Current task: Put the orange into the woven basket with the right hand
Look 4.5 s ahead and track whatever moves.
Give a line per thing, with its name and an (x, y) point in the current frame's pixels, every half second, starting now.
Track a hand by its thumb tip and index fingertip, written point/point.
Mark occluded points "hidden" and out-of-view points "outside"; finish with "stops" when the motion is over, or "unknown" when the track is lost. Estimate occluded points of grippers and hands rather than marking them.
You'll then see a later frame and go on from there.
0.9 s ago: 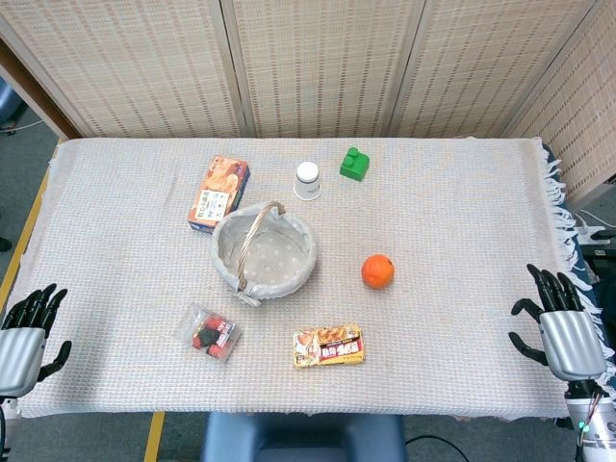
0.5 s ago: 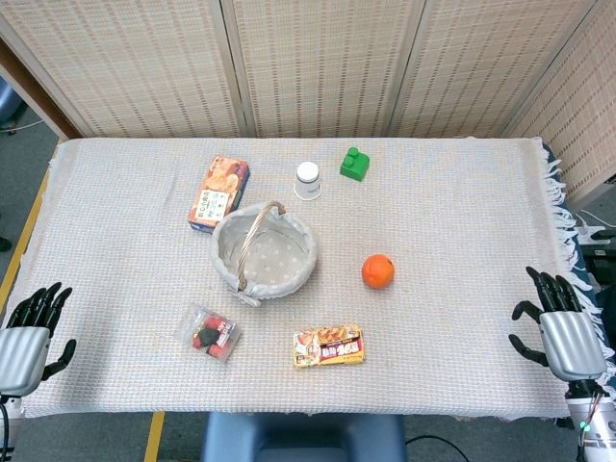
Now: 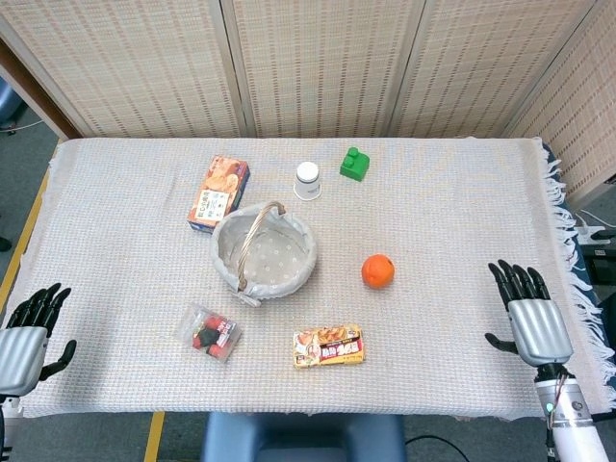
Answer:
orange: (377, 271) (377, 271) (377, 271) (379, 274) (363, 271) (324, 245) (292, 244) (280, 265) (260, 259) (268, 254)
right robot hand: (486, 335)/(490, 265) (436, 313)/(434, 251) (386, 307)/(382, 250) (373, 293)/(368, 257) (352, 283)/(350, 257) (314, 257)/(312, 230) (281, 256)/(279, 230) (273, 265)/(272, 243) (313, 275)/(315, 256) (426, 310)/(430, 293)

